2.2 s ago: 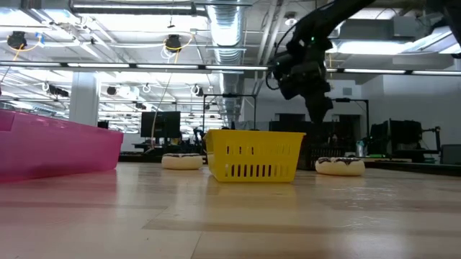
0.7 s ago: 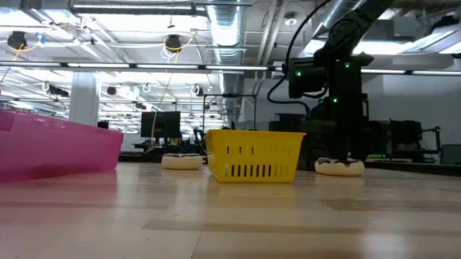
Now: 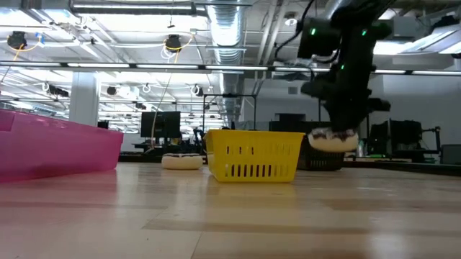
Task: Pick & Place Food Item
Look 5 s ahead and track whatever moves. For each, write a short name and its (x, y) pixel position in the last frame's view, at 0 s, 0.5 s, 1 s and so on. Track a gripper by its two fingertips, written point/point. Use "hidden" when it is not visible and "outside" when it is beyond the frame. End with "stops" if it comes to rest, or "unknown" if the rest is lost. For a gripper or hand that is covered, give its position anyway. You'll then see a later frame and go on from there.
chocolate-drizzled donut: (333, 140) (320, 125) (308, 132) (305, 140) (303, 142) (303, 149) (303, 154) stops
robot's left gripper: outside outside outside outside outside outside outside (168, 27)/(174, 15) (170, 115)/(177, 113) (172, 145)/(181, 146) (173, 157)/(183, 158)
robot's right gripper: (337, 143)/(340, 144) (322, 129)/(325, 129) (311, 138)/(313, 139) (306, 142)/(312, 143) (303, 141)/(312, 143) (298, 138)/(310, 141) (289, 121)/(300, 124) (271, 74)/(281, 83) (277, 32)/(287, 46) (281, 15)/(290, 31) (280, 11)/(289, 27)

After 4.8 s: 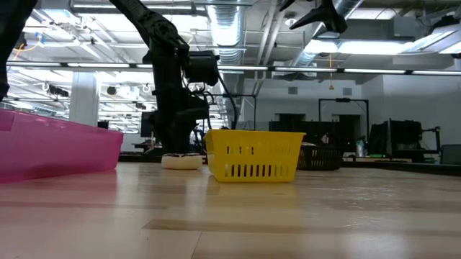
chocolate-drizzled donut: (182, 161) (182, 161) (193, 151) (215, 115) (240, 65) (241, 61) (243, 64) (250, 69) (257, 74) (291, 91) (305, 103)
robot's left gripper: (172, 155)/(182, 157) (173, 161)/(183, 163) (176, 164)/(183, 166) (210, 125)/(219, 120) (235, 77)/(243, 67) (236, 74)/(244, 64) (236, 74)/(244, 65) (236, 74)/(244, 64) (222, 51)/(230, 39) (202, 24)/(210, 8) (188, 6)/outside
robot's right gripper: (280, 13)/(290, 29) (280, 8)/(289, 25) (280, 7)/(290, 24) (283, 15)/(293, 31) (258, 34)/(269, 49) (244, 40)/(256, 57) (236, 46)/(247, 61) (240, 51)/(247, 60) (251, 57)/(258, 65) (296, 80)/(304, 84) (303, 92)/(311, 99)

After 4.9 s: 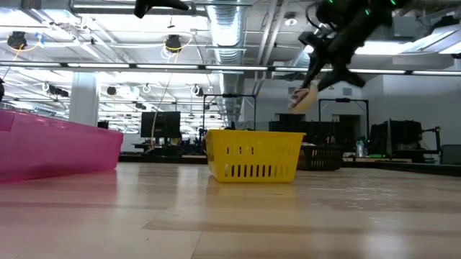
chocolate-drizzled donut: (303, 98) (310, 122) (309, 135) (308, 140) (307, 139) (307, 139) (307, 139) (313, 141) (318, 143) stops
robot's left gripper: (189, 8)/outside (190, 1)/outside outside outside outside outside outside outside outside outside outside
robot's right gripper: (303, 87)/(311, 93) (314, 112)/(321, 120) (311, 126)/(317, 135) (309, 130)/(319, 142) (317, 121)/(328, 134) (319, 108)/(328, 121) (301, 104)/(309, 116) (297, 113)/(305, 124) (306, 102)/(314, 113) (326, 120)/(337, 129) (314, 126)/(324, 134)

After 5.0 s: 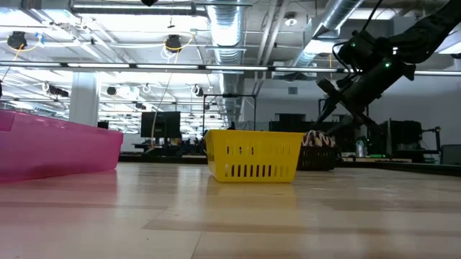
yellow plastic basket: (254, 155) (254, 155) (254, 155) (240, 155) (231, 155) stops
robot's left gripper: outside outside (189, 10)/outside outside outside outside outside outside outside outside (131, 39)/(122, 22)
robot's right gripper: (314, 126)/(324, 134) (317, 99)/(326, 110) (341, 105)/(355, 121) (304, 137)/(314, 145) (285, 132)/(294, 139) (293, 141)/(301, 146) (276, 142)/(284, 146) (272, 141)/(279, 145) (266, 130)/(273, 134) (302, 34)/(307, 41) (309, 12)/(314, 21)

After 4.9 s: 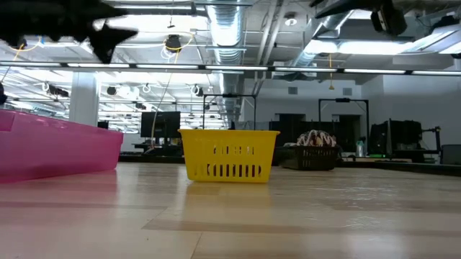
robot's left gripper: (140, 24)/(132, 7) (114, 41)/(104, 27) (119, 58)/(107, 46) (123, 82)/(114, 72) (122, 95)/(113, 87) stops
robot's right gripper: (311, 9)/(315, 18) (303, 30)/(308, 38) (313, 25)/(318, 34) (248, 12)/(249, 20) (327, 14)/(323, 21) (359, 56)/(355, 61) (363, 66)/(359, 70) stops

